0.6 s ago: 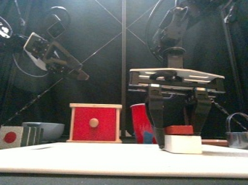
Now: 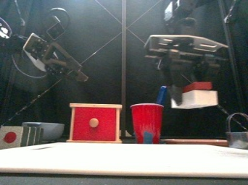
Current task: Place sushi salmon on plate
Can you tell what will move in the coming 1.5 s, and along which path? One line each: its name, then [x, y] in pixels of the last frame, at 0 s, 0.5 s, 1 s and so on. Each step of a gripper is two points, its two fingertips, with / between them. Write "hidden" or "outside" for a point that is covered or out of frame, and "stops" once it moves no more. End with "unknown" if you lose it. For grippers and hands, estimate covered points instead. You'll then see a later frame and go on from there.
toy salmon sushi: [195, 95] [214, 99] [214, 114] [206, 129]
left gripper: [88, 78]/[85, 81] [91, 72]/[88, 74] stops
right gripper: [179, 105]/[205, 103] [203, 104]/[223, 103] [204, 116]/[221, 117] [197, 132]/[213, 132]

